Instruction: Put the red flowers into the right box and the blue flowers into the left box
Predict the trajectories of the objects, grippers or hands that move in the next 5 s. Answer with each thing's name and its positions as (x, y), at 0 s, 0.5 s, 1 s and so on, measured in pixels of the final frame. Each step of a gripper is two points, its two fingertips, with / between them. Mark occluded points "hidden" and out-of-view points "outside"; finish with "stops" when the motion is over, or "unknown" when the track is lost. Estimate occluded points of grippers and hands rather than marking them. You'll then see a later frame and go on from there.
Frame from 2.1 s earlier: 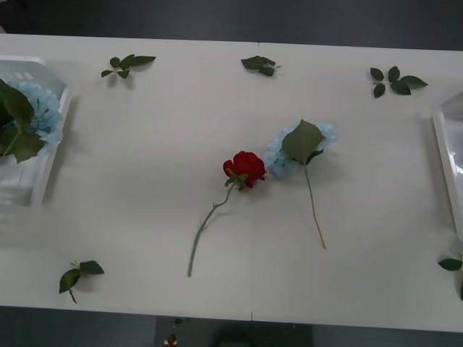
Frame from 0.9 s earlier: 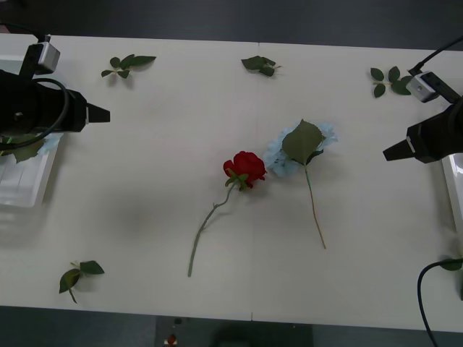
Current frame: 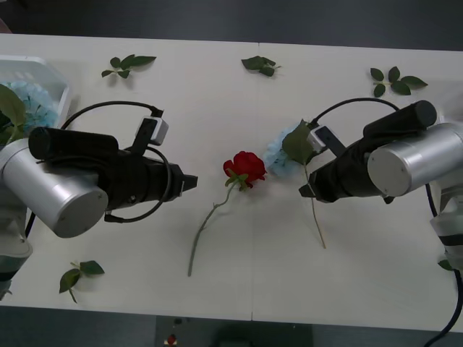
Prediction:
red rose: (231, 194) (231, 194) (231, 194) (231, 195) (231, 194) (232, 192) (235, 144) (247, 98) (294, 57) (333, 46) (347, 44)
blue hydrangea: (302, 166) (302, 166) (302, 163) (301, 161) (311, 152) (323, 141) (320, 152) (318, 160) stops
robot's left gripper: (194, 181)/(157, 171) (222, 198)/(186, 185) (231, 207)/(198, 190) (243, 207)/(210, 190) (233, 204)/(218, 195) (227, 194)/(227, 194) (228, 159)/(228, 159) (246, 101)/(246, 101) (292, 55)/(292, 55) (347, 10)/(346, 11) (347, 9)/(347, 9)
robot's right gripper: (302, 191)/(331, 173) (293, 202)/(320, 185) (306, 196)/(311, 193) (312, 192)/(312, 192) (325, 184)/(325, 184) (335, 172)/(335, 172) (325, 176)/(346, 167) (318, 171)/(351, 161) (357, 162)/(380, 149) (384, 159)/(395, 144) (404, 143)/(400, 136)

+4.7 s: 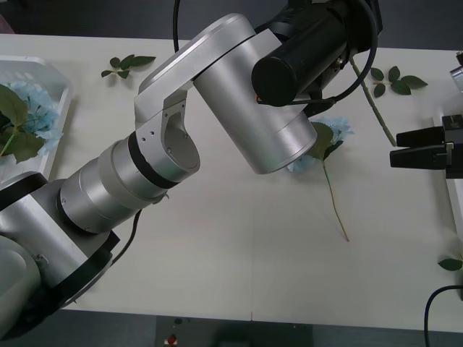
red rose: (347, 45) (347, 44) (347, 43) (347, 43) (349, 45) (364, 43) (391, 32) (411, 22) hidden hidden hidden
robot's left gripper: (349, 12)/(349, 12) (347, 8)/(347, 8) (348, 8)/(347, 9) (348, 8)/(347, 9) (350, 6)/(349, 6) outside/(328, 16) outside/(322, 24) (316, 30)/(265, 52) (255, 78)/(217, 72) (220, 135)/(198, 108) (222, 163)/(202, 127)
robot's right gripper: (392, 156)/(396, 140) (396, 124)/(392, 123) (350, 108)/(357, 111) (336, 101)/(342, 104) (342, 102)/(342, 102) (346, 100)/(346, 100) (389, 98)/(389, 99) (455, 98)/(455, 99) outside outside outside

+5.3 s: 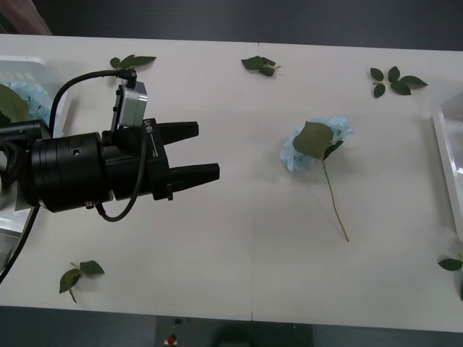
blue hydrangea: (318, 160) (318, 160) (318, 160) (318, 160) (318, 160) (318, 160) (318, 160) (318, 160) (318, 160) (313, 151) (310, 130)
robot's right gripper: outside outside (438, 158)/outside (386, 174)/(423, 173) (339, 180)/(376, 171) (317, 190)/(351, 180) (308, 193)/(341, 184) (309, 193)/(342, 185) (312, 191)/(328, 187) (318, 190)/(318, 190) (323, 166)/(323, 166)

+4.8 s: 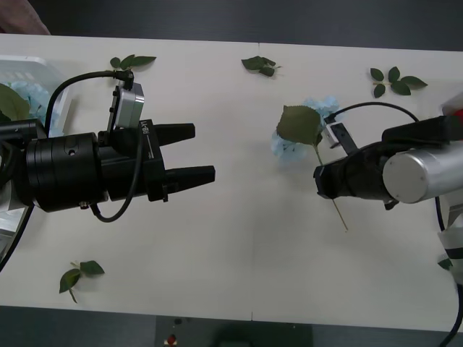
blue hydrangea: (309, 145) (311, 108) (313, 72) (304, 52) (287, 43) (273, 36) (273, 36) (273, 36) (273, 35) (259, 43) (170, 22)
robot's left gripper: (211, 170)/(195, 132) (211, 170)/(195, 132) (211, 170)/(195, 132) (211, 170)/(195, 132) (203, 153)/(194, 125) (246, 132)/(230, 111) (290, 156)/(269, 131) (297, 147)/(291, 142) (296, 144)/(296, 144) (284, 144)/(284, 144) (197, 89)/(197, 89)
robot's right gripper: (319, 176)/(319, 176) (316, 153)/(317, 153) (305, 129)/(305, 129) (295, 87)/(295, 87) (266, 53)/(266, 53) (255, 57)/(255, 57) (255, 57)/(255, 57) (255, 57)/(255, 57) (256, 56)/(255, 58) (257, 49)/(254, 63) (258, 51)/(255, 65)

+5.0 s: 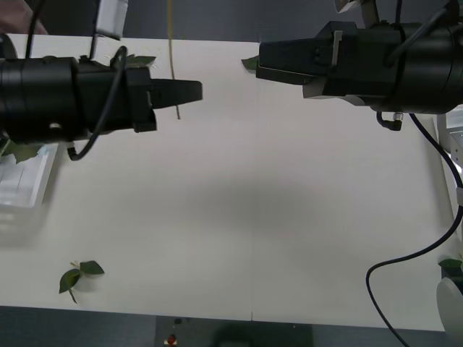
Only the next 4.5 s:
blue hydrangea: (170, 22) hidden hidden hidden (2, 152) (4, 141) stops
robot's left gripper: (197, 89)/(197, 89) (45, 91)/(45, 91) outside outside outside outside (41, 131)/(20, 122) (113, 150)/(99, 131) (155, 174)/(143, 144) (166, 174)/(155, 143)
robot's right gripper: (258, 51)/(255, 65) (287, 57)/(286, 59) (348, 105)/(346, 81) (395, 134)/(395, 90) (430, 149)/(425, 99) (434, 148)/(429, 100) stops

